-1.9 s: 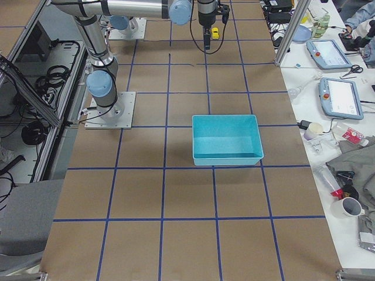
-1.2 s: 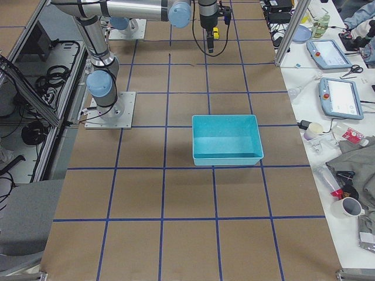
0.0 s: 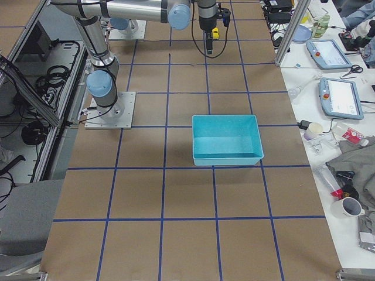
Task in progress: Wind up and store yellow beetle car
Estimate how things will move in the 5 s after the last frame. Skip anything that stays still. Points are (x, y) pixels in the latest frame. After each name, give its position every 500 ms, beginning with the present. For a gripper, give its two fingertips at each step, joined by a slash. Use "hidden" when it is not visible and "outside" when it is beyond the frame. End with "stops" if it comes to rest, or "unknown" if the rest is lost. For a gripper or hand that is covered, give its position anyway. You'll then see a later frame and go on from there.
robot's left gripper: outside outside outside outside/(204, 2) (207, 3)/(214, 8) (206, 12)/(217, 14) (208, 20)/(220, 22) (209, 28)/(221, 29) (209, 31)/(218, 32) (212, 31)/(218, 32) (214, 34)/(220, 34)

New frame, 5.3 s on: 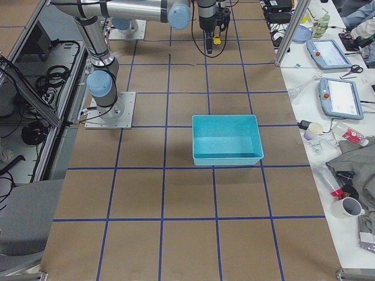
yellow toy beetle car: (217, 39) (216, 40) (216, 38) (216, 37) (216, 39) (215, 41) (214, 52) (213, 97) (212, 103) (211, 108) (210, 111)
robot's left gripper: (214, 38)/(219, 38) (213, 39)/(219, 39) (213, 37)/(219, 38) (214, 32)/(219, 33) (212, 27)/(217, 28) (212, 22)/(220, 22) (214, 16)/(226, 16) outside/(224, 2) outside outside outside
robot's right gripper: (209, 42)/(210, 54) (209, 42)/(210, 54) (209, 42)/(210, 54) (209, 42)/(210, 54) (209, 42)/(210, 54) (209, 42)/(210, 54) (209, 42)/(210, 54) (209, 42)/(210, 54) (210, 42)/(211, 53) (213, 43)/(212, 55) (222, 54)/(214, 64)

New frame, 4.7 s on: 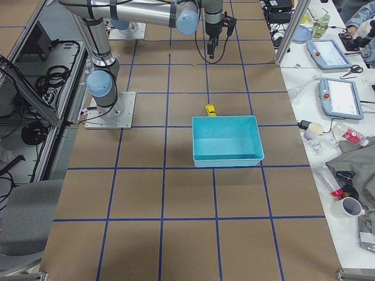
yellow toy beetle car: (210, 111) (210, 111) (210, 111) (210, 111) (210, 111) (210, 111) (210, 111) (210, 111) (214, 108) (219, 105) (223, 108)
robot's right gripper: (216, 46)/(212, 58) (228, 59)/(218, 69) (230, 77)/(215, 81) (220, 98)/(205, 98) (217, 105)/(201, 105) (220, 107)/(205, 108) (217, 109)/(203, 110) (214, 111)/(203, 111) (215, 110)/(207, 110) (219, 101)/(212, 102) (227, 107)/(218, 109)

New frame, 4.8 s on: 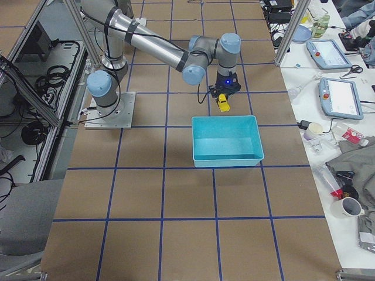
yellow toy beetle car: (223, 102) (222, 120) (222, 138) (221, 147) (219, 147) stops
robot's right gripper: (225, 101)/(217, 102) (226, 125)/(218, 126) (226, 140)/(218, 141) (224, 144)/(216, 144) (230, 140)/(216, 141) (235, 109)/(218, 113) (225, 63)/(210, 70) (216, 46)/(208, 56) (211, 36)/(210, 49) stops

